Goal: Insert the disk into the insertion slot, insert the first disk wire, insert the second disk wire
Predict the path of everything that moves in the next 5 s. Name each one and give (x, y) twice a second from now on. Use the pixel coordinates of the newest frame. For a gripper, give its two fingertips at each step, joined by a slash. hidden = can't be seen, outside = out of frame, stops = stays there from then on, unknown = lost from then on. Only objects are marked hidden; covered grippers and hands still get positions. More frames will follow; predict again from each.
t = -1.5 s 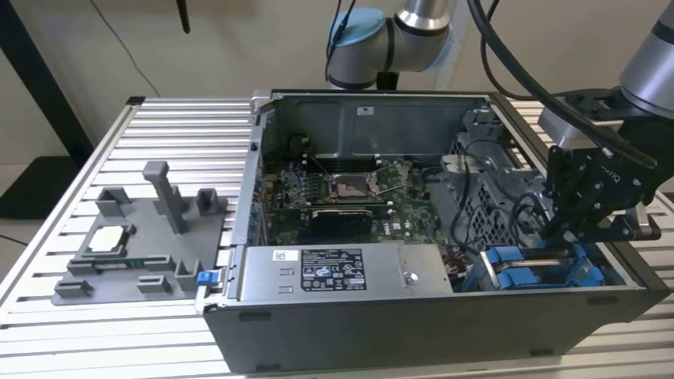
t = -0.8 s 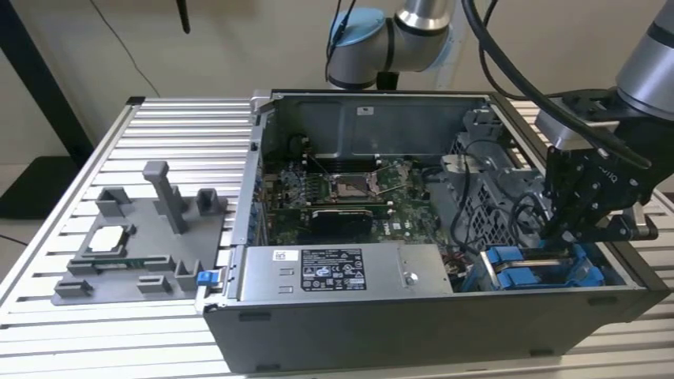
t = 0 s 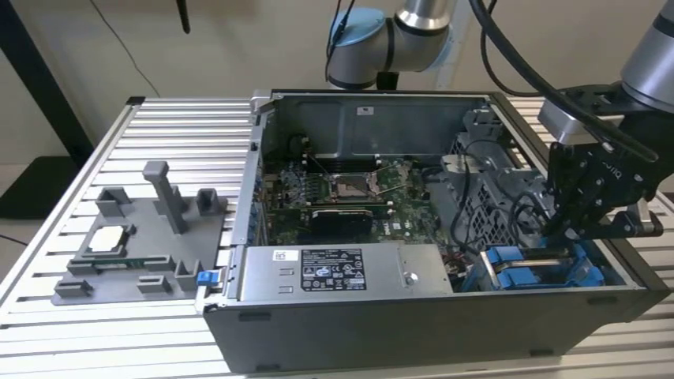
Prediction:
gripper: (555, 239)/(555, 239) (556, 242)/(556, 242) (555, 243)/(555, 243) (555, 244)/(555, 244) (554, 243)/(554, 243) (553, 244)/(553, 244) (538, 216)/(576, 270) (540, 208)/(582, 269) (545, 200)/(590, 261) (551, 190)/(599, 251) (558, 180)/(608, 241)

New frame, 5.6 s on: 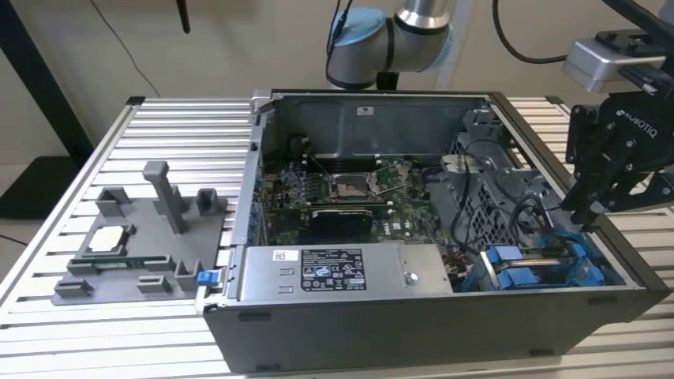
gripper: (559, 178)/(610, 239) (560, 178)/(611, 238) (562, 178)/(613, 238) (564, 177)/(616, 238) (566, 177)/(619, 238) (569, 177)/(622, 238) (571, 177)/(624, 238) (576, 177)/(630, 237) (583, 178)/(638, 239) (590, 182)/(645, 244) (593, 189)/(648, 254)

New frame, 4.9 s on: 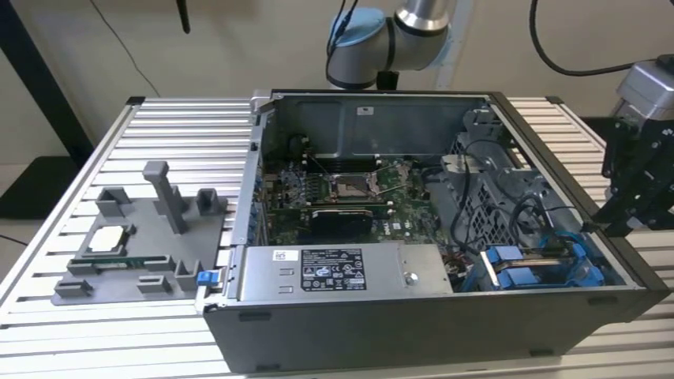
gripper: (593, 188)/(648, 253) (591, 187)/(643, 252) (589, 186)/(637, 251) (585, 187)/(631, 253) (583, 189)/(626, 254) (594, 226)/(594, 226) stops

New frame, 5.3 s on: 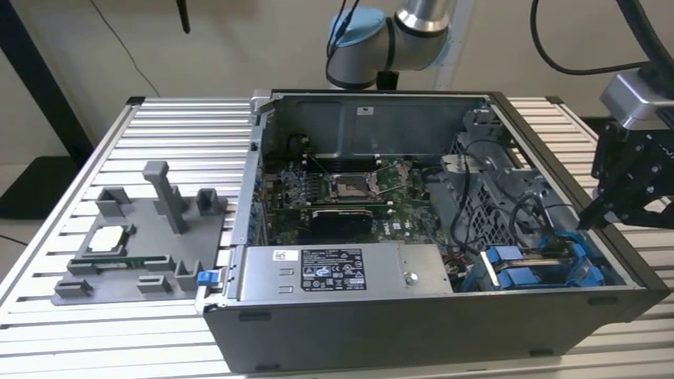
black disk cable: (539, 212) (539, 210) (539, 207) (538, 203) (538, 199) (538, 195) (539, 190) (541, 195) (542, 202) (544, 209) (546, 216)
gripper: (592, 222)/(592, 222) (591, 219)/(591, 219) (589, 216)/(589, 216) (588, 210)/(588, 210) (589, 202)/(589, 202) (591, 194)/(591, 194) (593, 184)/(593, 184) (595, 177)/(595, 177) (593, 173)/(593, 173) (589, 171)/(589, 171) (586, 171)/(586, 171)

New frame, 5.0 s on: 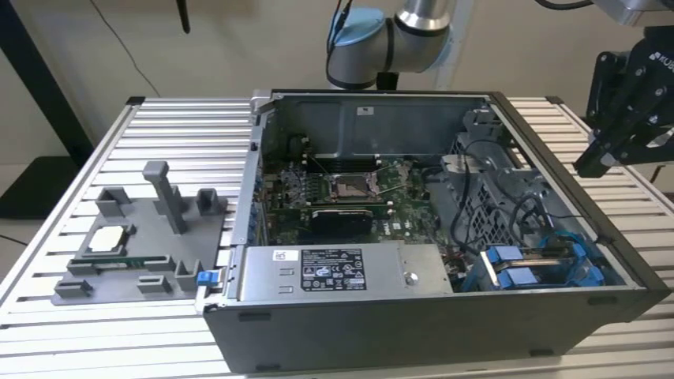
gripper: (586, 171)/(586, 171) (588, 172)/(588, 172) (597, 177)/(597, 177) (611, 185)/(611, 185) (625, 193)/(625, 193) (636, 202)/(636, 202) (636, 202)/(636, 202) (634, 208)/(634, 208) (640, 220)/(640, 220) (628, 187)/outside (626, 191)/outside

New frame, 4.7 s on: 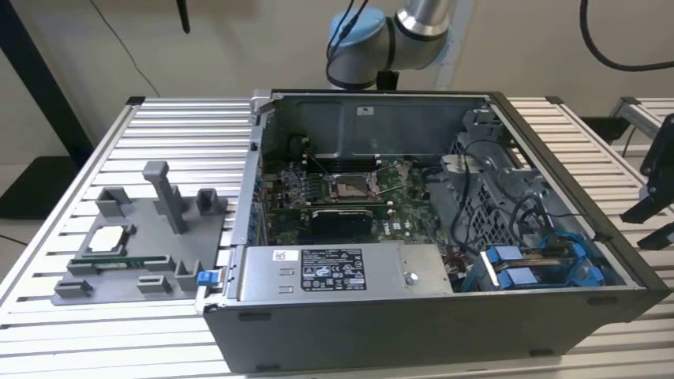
gripper: (628, 189)/outside (625, 192)/outside (623, 193)/(672, 269) (620, 195)/(667, 271) (617, 196)/(662, 272) (616, 197)/(661, 272) (615, 196)/(660, 271) (614, 197)/(657, 272) (610, 196)/(651, 271) (606, 193)/(643, 267) (603, 192)/(636, 265)

